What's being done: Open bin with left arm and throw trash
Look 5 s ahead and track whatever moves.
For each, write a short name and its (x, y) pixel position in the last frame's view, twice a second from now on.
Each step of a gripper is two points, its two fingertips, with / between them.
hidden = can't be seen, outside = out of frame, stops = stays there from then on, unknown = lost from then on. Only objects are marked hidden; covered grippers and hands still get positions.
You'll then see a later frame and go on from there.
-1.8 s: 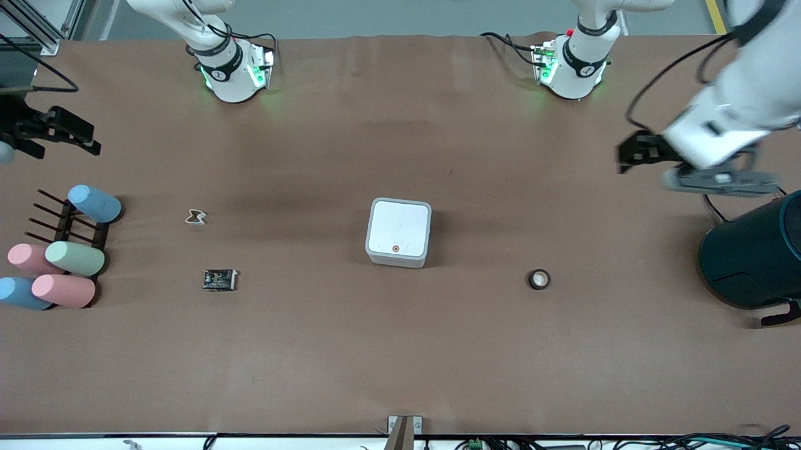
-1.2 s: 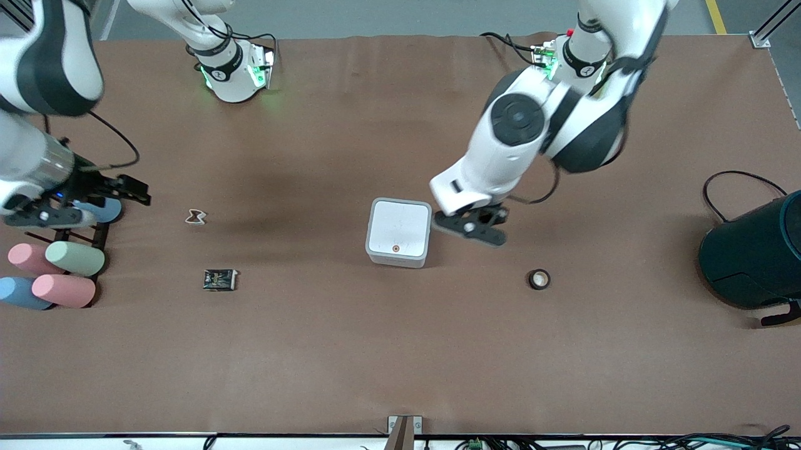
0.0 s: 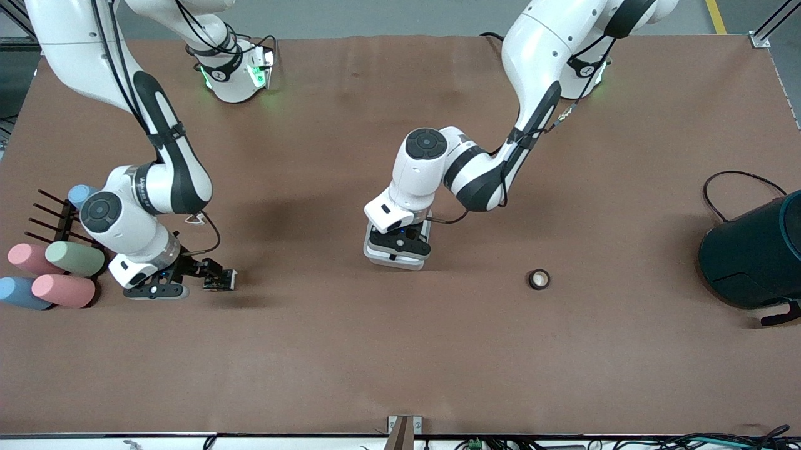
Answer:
white bin lid: (399, 228) (400, 217) (401, 207) (402, 200) stops
small black packet: (220, 280) (220, 280) (220, 280) (220, 279) (217, 277) (247, 273) (327, 255) (383, 236) (399, 229) stops
black tape ring: (538, 279) hidden hidden hidden hidden hidden hidden hidden hidden hidden (403, 223)
robot's left gripper: (391, 256)/(392, 256) (415, 238)/(415, 238) (501, 258)/(504, 258) (524, 272)/(547, 277) (526, 273)/(559, 282) (524, 275)/(553, 283) (524, 280)/(543, 286) (491, 277)/(510, 283) (448, 266)/(467, 270) (410, 245)/(430, 248) (387, 226)/(407, 227)
robot's right gripper: (181, 281)/(216, 280) (203, 286)/(236, 286) (207, 286)/(239, 287) (217, 287)/(231, 287) (218, 281)/(221, 281) (234, 285)/(236, 286) (336, 262)/(338, 263) (389, 246)/(393, 248) (397, 235)/(411, 240) (335, 242)/(366, 256) (217, 268)/(250, 277)

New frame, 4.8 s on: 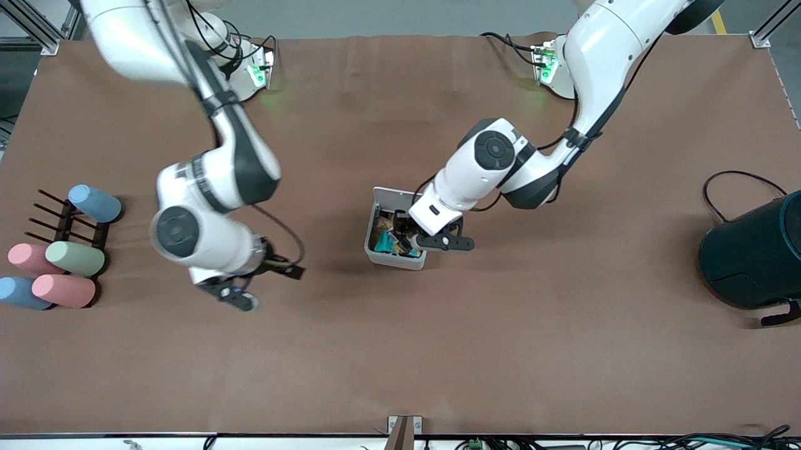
small white scrap: hidden hidden (195, 217) (195, 217) (195, 217) (195, 217) (195, 217) (208, 233) (291, 250) (353, 243) (389, 234)
robot's left gripper: (398, 236)/(418, 237) (385, 225)/(413, 227) (407, 232)/(443, 234) (506, 248)/(549, 241) (602, 207)/(652, 203) (683, 170)/(736, 167) (688, 155)/(741, 151) (696, 167)/(750, 163) (681, 167)/(734, 166) (669, 168)/(722, 168) (675, 172)/(729, 172)
robot's right gripper: (266, 257)/(297, 271) (178, 263)/(212, 266) (167, 239)/(198, 240) (173, 220)/(203, 220) (174, 220)/(201, 220) (179, 220)/(203, 220) (189, 218)/(200, 218) (198, 230)/(204, 230) (284, 253)/(287, 254) (374, 250)/(376, 251) (377, 238)/(393, 247)

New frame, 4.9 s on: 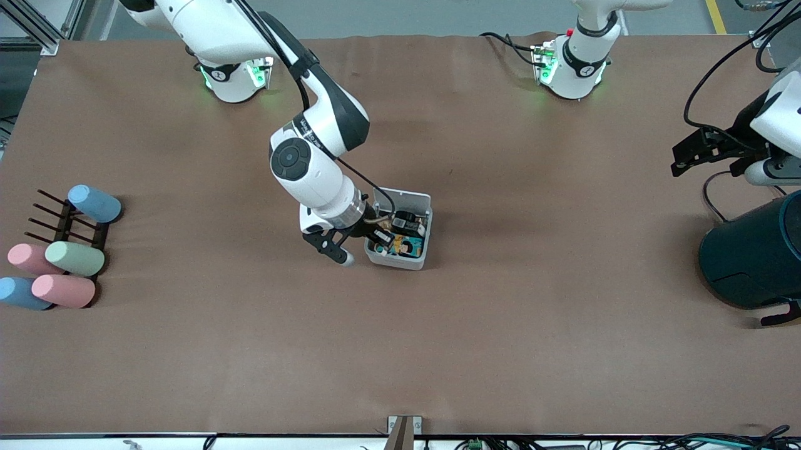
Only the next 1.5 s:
robot's left gripper: (675, 172)/(729, 172) (680, 173)/(733, 172) (692, 174)/(745, 172) (692, 175)/(745, 172)
robot's right gripper: (381, 241)/(390, 246) (366, 229)/(392, 245) (258, 235)/(290, 247) (104, 191)/(149, 187)

